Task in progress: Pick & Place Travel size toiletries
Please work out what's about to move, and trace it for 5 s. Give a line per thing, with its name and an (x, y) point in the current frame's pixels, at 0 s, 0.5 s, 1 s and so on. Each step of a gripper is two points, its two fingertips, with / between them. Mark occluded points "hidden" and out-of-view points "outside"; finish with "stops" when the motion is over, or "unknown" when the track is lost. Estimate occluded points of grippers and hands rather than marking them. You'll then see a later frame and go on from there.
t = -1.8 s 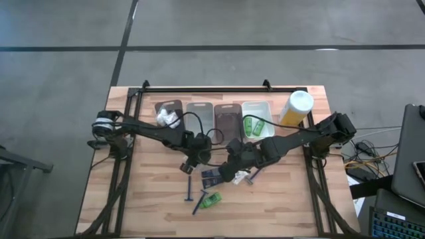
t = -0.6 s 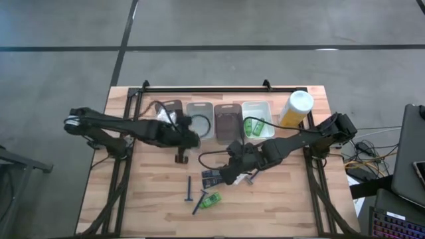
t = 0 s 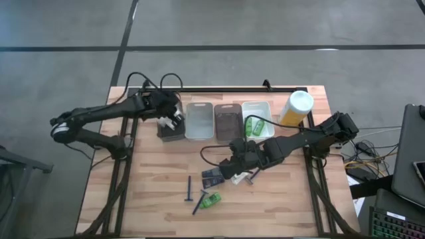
robot's left gripper: (177, 107)/(177, 107) (171, 114)/(174, 117) (179, 125)/(180, 136) (185, 178)/(177, 187) (187, 179)/(181, 189) (169, 167)/(167, 177) (169, 157)/(167, 168) (173, 154)/(172, 164) (176, 147)/(178, 156) (176, 147)/(179, 155) (179, 148)/(181, 158)
robot's right gripper: (221, 164)/(233, 155) (224, 172)/(234, 162) (235, 184)/(241, 171) (242, 202)/(249, 187) (248, 203)/(256, 189) (257, 189)/(253, 172) (259, 182)/(253, 168) (262, 179)/(256, 168) (260, 177)/(257, 172) (258, 177)/(258, 176) (256, 172)/(257, 172)

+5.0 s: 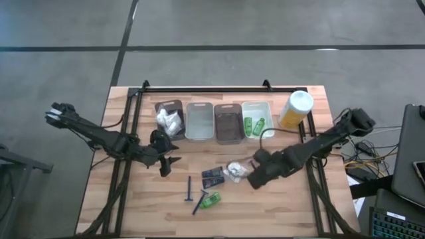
blue disposable razor: (256, 169) hidden (229, 132) stops
blue disposable razor: (189, 189) (189, 189) (189, 189) (189, 189) (189, 189) (189, 189) (189, 189) (189, 189) (189, 187) (200, 175) (212, 151)
robot's left gripper: (179, 148)/(181, 158) (179, 147)/(181, 156) (173, 137)/(175, 146) (171, 136)/(174, 145) (176, 165)/(173, 175) (184, 181)/(177, 188) (197, 188)/(188, 193) (194, 182)/(187, 186) (190, 183)/(189, 184) (188, 176)/(187, 177) (208, 155)/(208, 156)
robot's right gripper: (256, 172)/(257, 172) (231, 135)/(232, 135) (227, 134)/(228, 134) (219, 129)/(226, 127) (230, 157)/(237, 149) (235, 177)/(243, 171) (244, 194)/(252, 187) (252, 200)/(261, 195) (252, 198)/(259, 194) (245, 188)/(252, 183) (233, 168)/(238, 161)

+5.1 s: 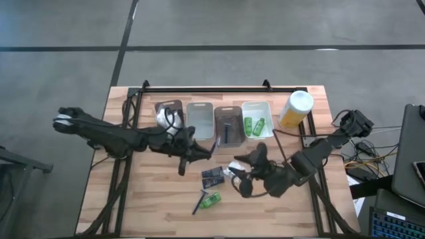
blue disposable razor: (214, 146) (220, 145) (231, 150) (230, 151) (230, 150) (230, 147) (228, 134) (224, 123) hidden (231, 130) (231, 130)
robot's left gripper: (211, 153)/(211, 154) (218, 152)/(218, 153) (229, 156)/(229, 158) (228, 155)/(228, 157) (227, 156)/(227, 158) (228, 151)/(227, 156) (215, 145)/(217, 156) (191, 131)/(195, 141) (186, 136)/(188, 145) (186, 138)/(187, 147) (185, 151)/(187, 159)
robot's right gripper: (229, 166)/(233, 157) (222, 155)/(230, 142) (222, 155)/(228, 145) (225, 158)/(228, 151) (226, 154)/(227, 152) (226, 150)/(226, 149) (233, 137)/(233, 137) (231, 119)/(232, 119) (231, 126)/(232, 126) (224, 127)/(231, 126) (222, 156)/(230, 151)

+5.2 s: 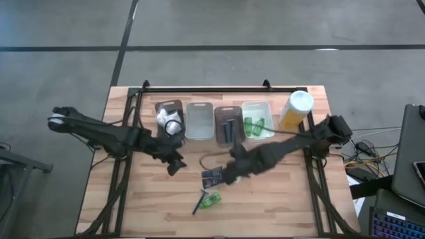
white plastic packet: (234, 171) (234, 171) (234, 171) (233, 170) (232, 169) (231, 167) (229, 165) (227, 163) (223, 158) (220, 153) (217, 149)
robot's left gripper: (184, 157)/(187, 164) (182, 160)/(187, 166) (183, 160)/(187, 166) (183, 160)/(186, 166) (186, 159)/(189, 166) (187, 159)/(190, 165) (187, 158)/(190, 165) (187, 159)/(190, 165) (201, 161)/(202, 166) (206, 147)/(208, 153) (213, 153)/(215, 159)
robot's right gripper: (229, 169)/(237, 164) (239, 186)/(250, 182) (232, 185)/(241, 185) (230, 177)/(239, 179) (234, 172)/(239, 173) (239, 168)/(239, 168) (236, 166)/(236, 166) (234, 167)/(234, 167) (230, 158)/(230, 158) (226, 154)/(226, 154) (224, 154)/(224, 154)

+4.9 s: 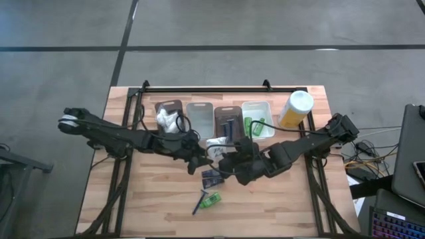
white plastic packet: (216, 149) (217, 150) (215, 151) (212, 148) (186, 128) (171, 119) (171, 123) stops
robot's left gripper: (212, 153)/(213, 160) (215, 155)/(215, 163) (216, 156)/(216, 161) (213, 157)/(213, 158) (190, 135)/(190, 135) (163, 123)/(163, 123) (170, 121)/(170, 122) (171, 119)/(176, 122) (165, 108)/(173, 114) (160, 100)/(166, 105) (165, 91)/(167, 95)
robot's right gripper: (224, 154)/(224, 154) (222, 156)/(222, 156) (221, 157)/(221, 157) (221, 161)/(223, 159) (232, 167)/(240, 160) (232, 166)/(243, 158) stops

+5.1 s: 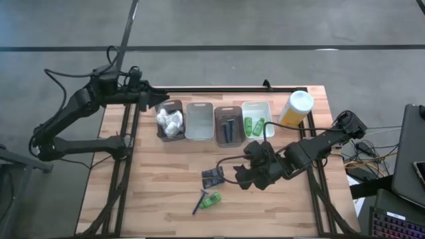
robot's left gripper: (166, 91)/(167, 95) (171, 129)/(173, 134) (184, 156)/(183, 161) (186, 170)/(185, 175) (187, 169)/(186, 174) (187, 169)/(186, 174) (186, 172)/(184, 177) (186, 171)/(185, 176) (187, 167)/(186, 173) stops
robot's right gripper: (234, 167)/(243, 157) (233, 168)/(244, 157) (232, 170)/(243, 159) (234, 188)/(243, 174) (234, 187)/(243, 175) (232, 185)/(244, 177) (228, 187)/(240, 180) (227, 187)/(238, 180) (217, 192)/(228, 186) (212, 195)/(223, 190) (204, 200)/(213, 192)

